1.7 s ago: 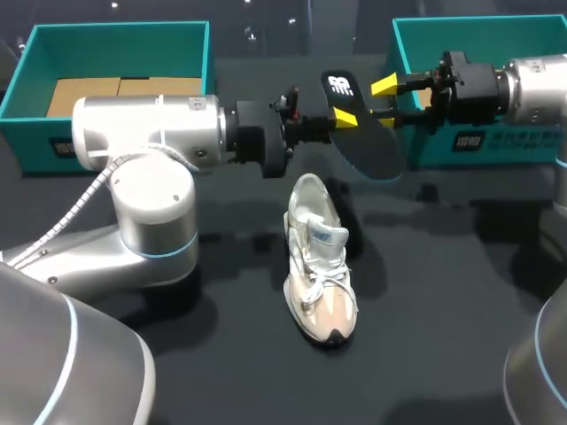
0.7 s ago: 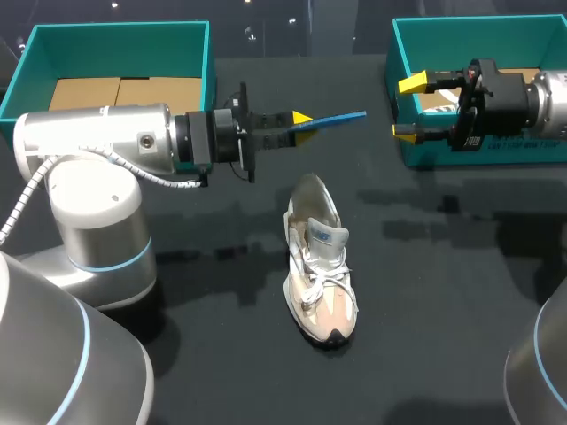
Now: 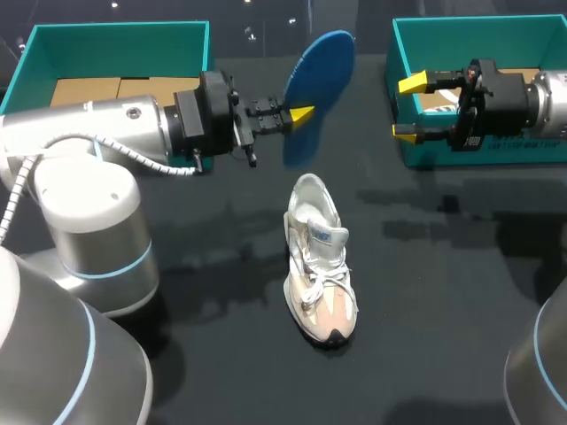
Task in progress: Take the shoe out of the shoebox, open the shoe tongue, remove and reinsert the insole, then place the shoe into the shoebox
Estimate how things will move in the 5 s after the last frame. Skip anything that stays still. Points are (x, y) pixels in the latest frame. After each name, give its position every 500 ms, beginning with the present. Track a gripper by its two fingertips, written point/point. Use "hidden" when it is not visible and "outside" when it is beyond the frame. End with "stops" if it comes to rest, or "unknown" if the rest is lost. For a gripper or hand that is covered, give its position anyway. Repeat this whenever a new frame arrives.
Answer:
black and blue insole: (317, 94) (307, 99) (297, 104) (303, 126) (309, 138) (314, 139) (323, 136) stops
robot's left gripper: (311, 108)/(312, 111) (300, 110)/(301, 111) (298, 105)/(299, 105) (303, 117)/(303, 115) (310, 125)/(310, 122) (314, 124)/(315, 121) (321, 122)/(322, 120) stops
robot's right gripper: (397, 90)/(392, 128) (397, 90)/(392, 128) (397, 90)/(392, 128) (397, 90)/(392, 128) (397, 90)/(392, 128) (398, 81)/(403, 116) (382, 54)/(407, 89) (351, 25)/(395, 52) (317, 23)/(375, 34) (304, 30)/(365, 29) (297, 31)/(359, 27)

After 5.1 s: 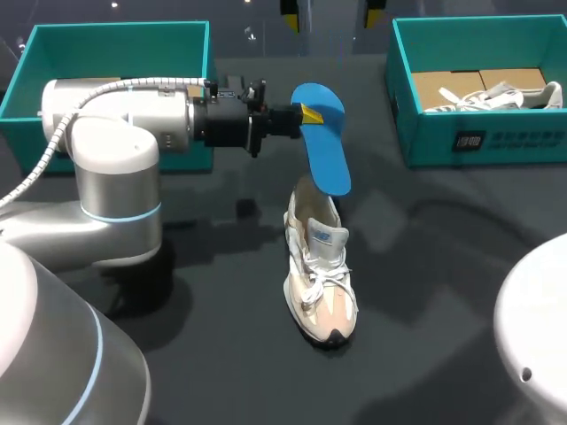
black and blue insole: (323, 136) (323, 136) (323, 136) (323, 136) (320, 129) (312, 109) (302, 80) (293, 67) (297, 67) (303, 73) (311, 83)
robot's left gripper: (321, 122)/(322, 120) (321, 122)/(322, 120) (321, 122)/(322, 120) (321, 122)/(322, 120) (320, 121)/(321, 118) (313, 101)/(314, 99) (303, 81)/(304, 81) (292, 78)/(293, 80) (296, 78)/(297, 81) (292, 83)/(293, 86) (302, 93)/(301, 96)
robot's right gripper: (297, 31)/(359, 28) (302, 26)/(364, 27) (338, 32)/(395, 46) (358, 44)/(405, 70) (367, 61)/(401, 96) (379, 67)/(398, 108) (387, 67)/(391, 111) (385, 70)/(384, 115) stops

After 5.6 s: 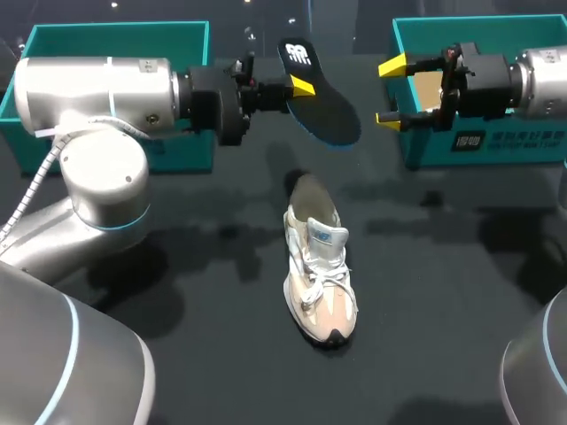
black and blue insole: (320, 97) (328, 94) (336, 92) (344, 90) (352, 90) (361, 90) (366, 82) (372, 82) (374, 85) (365, 92) (349, 101)
robot's left gripper: (313, 94)/(312, 97) (328, 89)/(328, 91) (336, 88)/(336, 90) (339, 88)/(338, 90) (341, 89)/(340, 93) (313, 80)/(302, 115) (304, 84)/(290, 132) (291, 85)/(274, 137) (282, 120)/(266, 170) (276, 139)/(265, 183) (272, 169)/(263, 209)
robot's right gripper: (378, 73)/(377, 115) (356, 85)/(357, 118) (347, 95)/(347, 113) (339, 99)/(339, 112) (338, 104)/(338, 106) (354, 103)/(354, 105) (360, 99)/(359, 101) (361, 103)/(361, 105) (368, 108)/(368, 109) (363, 108)/(363, 109) (339, 122)/(339, 122)

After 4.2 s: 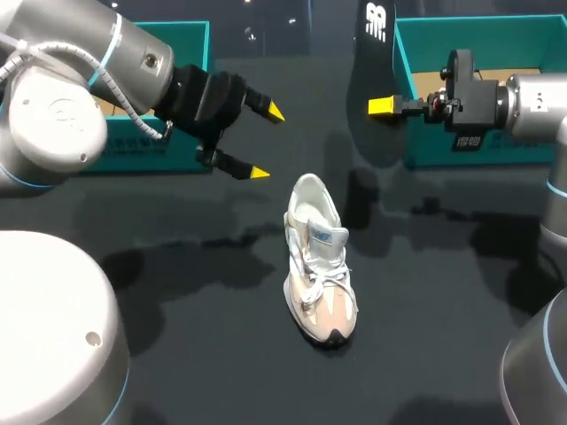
black and blue insole: (375, 87) (359, 96) (343, 104) (327, 113) (316, 120) (309, 127) (309, 134) (310, 141) (311, 154) (313, 168) (313, 175)
robot's left gripper: (279, 125)/(266, 174) (269, 156)/(262, 197) (271, 170)/(262, 210) (273, 190)/(264, 229) (278, 195)/(271, 233) (279, 199)/(273, 237) (280, 200)/(275, 237) (284, 200)/(278, 237) stops
robot's right gripper: (368, 108)/(368, 108) (351, 116)/(351, 116) (338, 120)/(337, 120) (320, 141)/(320, 141) (304, 146)/(303, 146) (303, 156)/(302, 155) (302, 162)/(302, 161) (303, 166)/(302, 166) (306, 182)/(306, 181) (307, 196)/(306, 195) (307, 209)/(306, 209)

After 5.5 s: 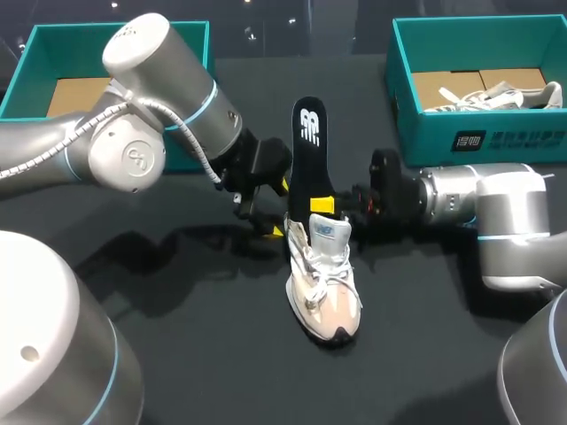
black and blue insole: (312, 178) (313, 179) (314, 185) (316, 198) (318, 210) (321, 223) (322, 230) (323, 238) (323, 246) (323, 250) (323, 252)
robot's right gripper: (309, 206)/(307, 202) (307, 191)/(304, 186) (305, 188)/(305, 188) (311, 215)/(311, 214) (310, 194)/(308, 190) (309, 205)/(309, 205) (311, 215)/(310, 212) (311, 196)/(311, 196) (312, 222)/(312, 221) (313, 204)/(311, 200) (308, 217)/(307, 216)

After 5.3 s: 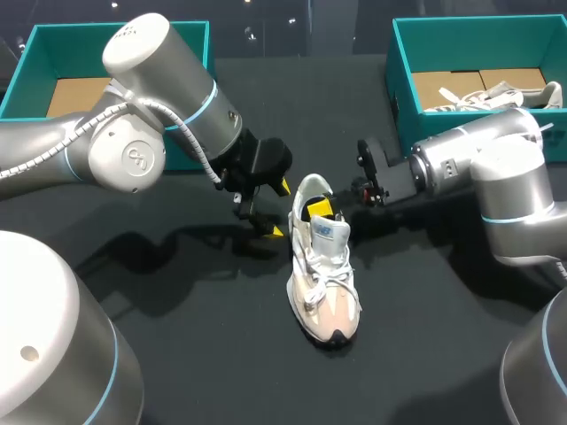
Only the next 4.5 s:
robot's left gripper: (284, 198)/(279, 235) (282, 195)/(274, 233) (257, 190)/(242, 229) (221, 172)/(199, 209) (203, 159)/(178, 195) (173, 140)/(136, 170) (159, 133)/(120, 161) stops
robot's right gripper: (308, 213)/(307, 212) (326, 203)/(325, 199) (357, 199)/(359, 196) (388, 180)/(392, 178) (392, 165)/(392, 165) (348, 178)/(348, 178) (326, 186)/(326, 186) (310, 197)/(310, 197) (307, 204)/(307, 204) (321, 213)/(321, 213)

